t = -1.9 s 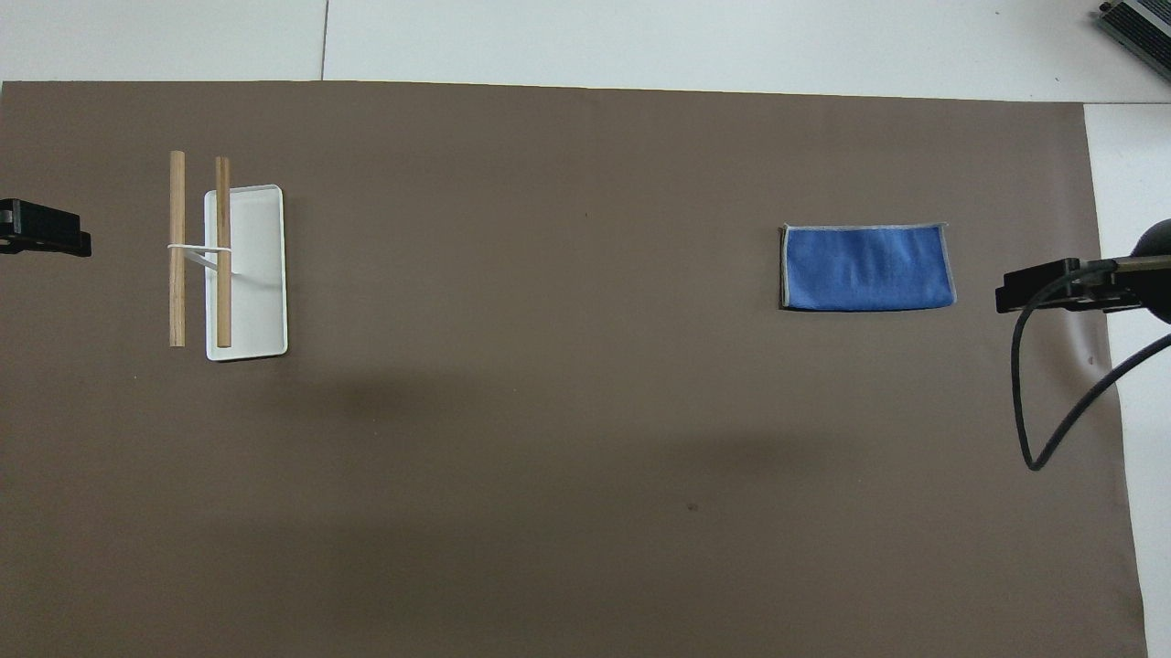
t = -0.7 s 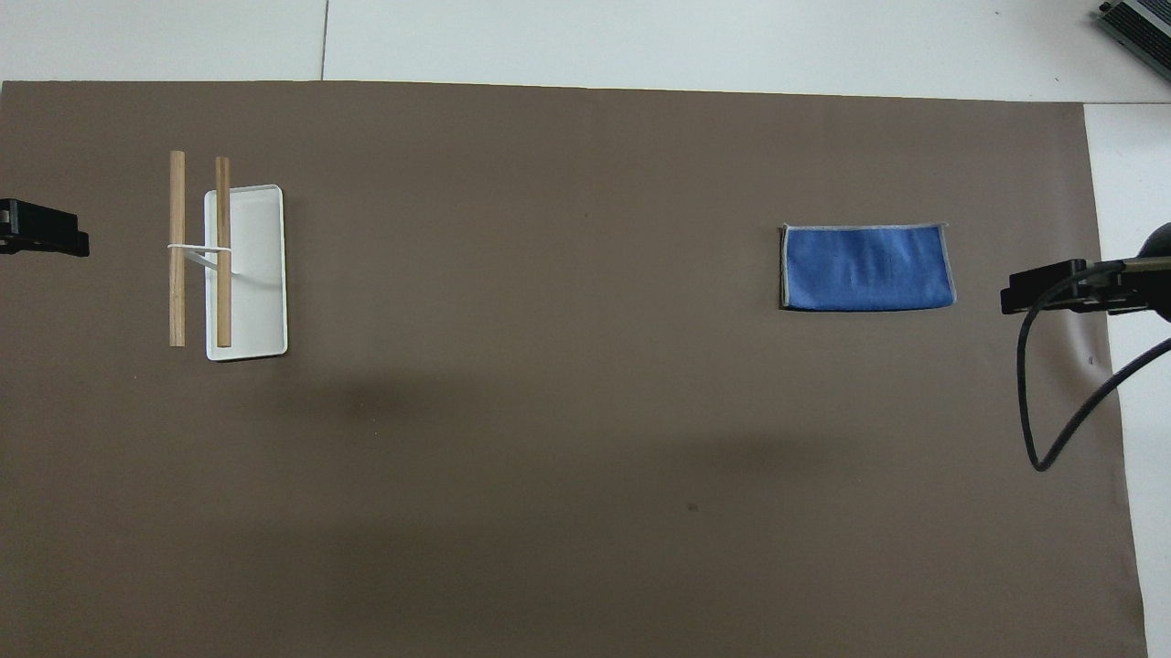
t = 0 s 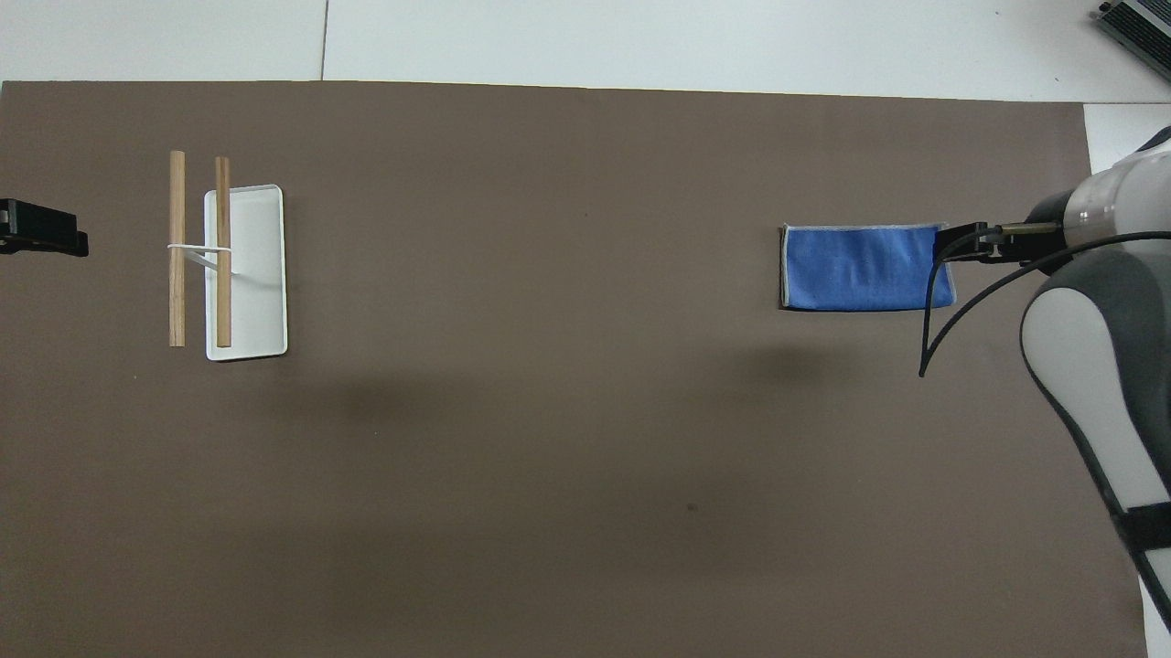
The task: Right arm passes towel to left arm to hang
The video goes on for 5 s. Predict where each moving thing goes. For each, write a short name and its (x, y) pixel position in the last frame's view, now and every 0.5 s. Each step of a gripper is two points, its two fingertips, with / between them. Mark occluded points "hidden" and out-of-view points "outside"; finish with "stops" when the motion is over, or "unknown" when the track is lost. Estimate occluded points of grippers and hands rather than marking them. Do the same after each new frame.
blue towel: (867, 267) (867, 267) (867, 267) (865, 264) (864, 260) (831, 261) (727, 248) (636, 244) (541, 249) (502, 247) (500, 245)
robot's left gripper: (76, 243)/outside (76, 243)/outside (76, 243)/outside (76, 243)/outside (76, 243)/outside (75, 240)/outside (75, 228)/outside (71, 227)/outside (94, 225)/outside (184, 208)/(112, 243) (257, 168)/(225, 237)
robot's right gripper: (1019, 257)/(938, 254) (953, 253)/(885, 250) (908, 271)/(847, 269) (880, 263)/(829, 263) (859, 260)/(853, 260) (837, 260)/(834, 260) (738, 253)/(734, 252) (619, 243)/(616, 241) (529, 247)/(526, 245) (522, 234)/(519, 232) (522, 233)/(520, 231)

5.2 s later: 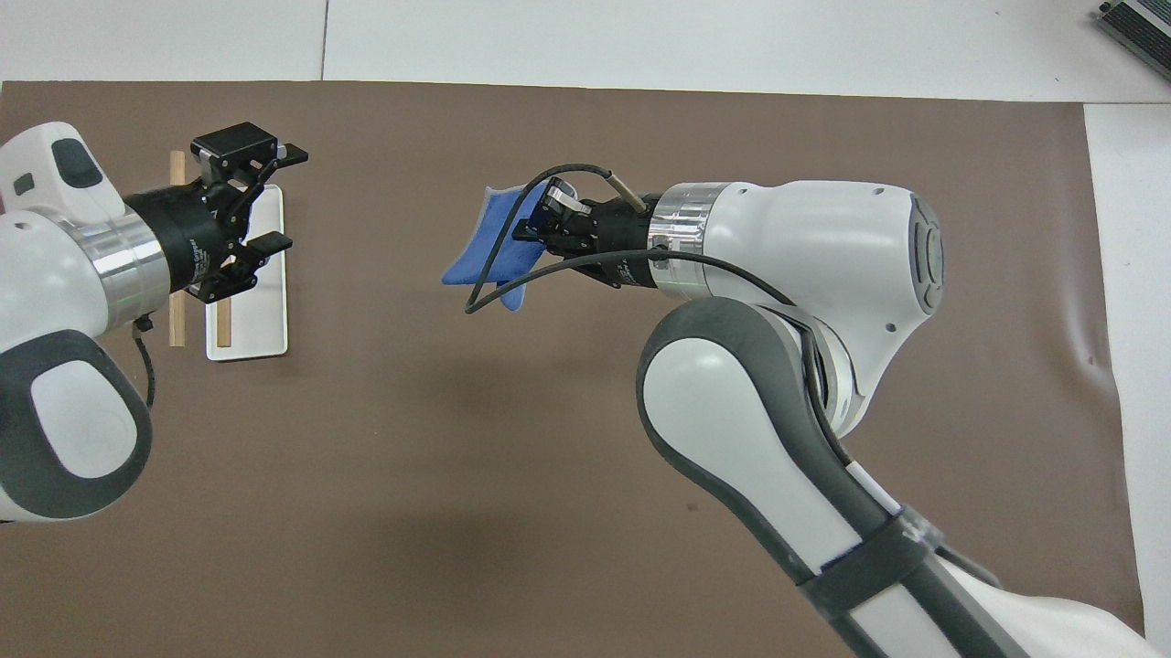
blue towel: (500, 245) (501, 245) (503, 245) (503, 245) (508, 246) (510, 245) (472, 266) (365, 266) (269, 250) (196, 235) (174, 231)
robot's left gripper: (290, 152)/(275, 232) (345, 179)/(347, 261) (418, 191)/(431, 270) (439, 193)/(455, 270) (453, 210)/(461, 248) (466, 231)/(466, 233) (443, 224)/(443, 225) (339, 209)/(339, 211) (201, 212)/(201, 214) (63, 188)/(63, 190) (36, 211)/(36, 213)
robot's right gripper: (523, 233)/(520, 231) (525, 232)/(522, 229) (526, 234)/(523, 231) (527, 234)/(524, 231) (537, 237)/(535, 234) (537, 236)/(535, 233) (547, 250)/(533, 237) (727, 263)/(662, 230) (849, 269)/(770, 244) (875, 273)/(794, 251) (940, 273)/(854, 259)

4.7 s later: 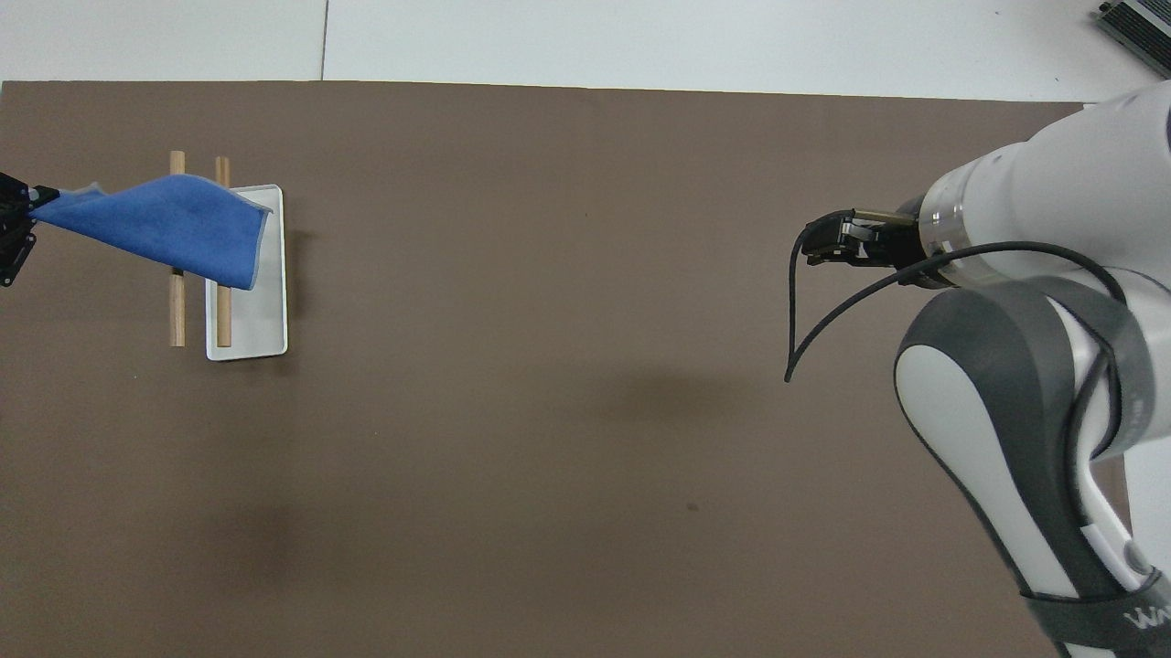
blue towel: (168, 227) (178, 235) (189, 238) (196, 239) (206, 238) (216, 236) stops
robot's left gripper: (44, 190)/(45, 192) (49, 228)/(50, 230) (89, 259)/(90, 261) (95, 254)/(95, 275) (75, 223)/(76, 291) (80, 224)/(67, 291) (46, 223)/(1, 289) (110, 210)/(24, 255) (189, 272)/(90, 288) (146, 285)/(39, 289) (149, 286)/(43, 287)
robot's right gripper: (898, 274)/(814, 255) (967, 286)/(877, 274) (1006, 319)/(913, 306) (1028, 320)/(935, 305) (1033, 320)/(940, 304) (1036, 323)/(943, 306) (1037, 322)/(944, 305) (1044, 316)/(949, 306) (1036, 316)/(941, 309) (1027, 317)/(934, 310) (1037, 314)/(943, 312)

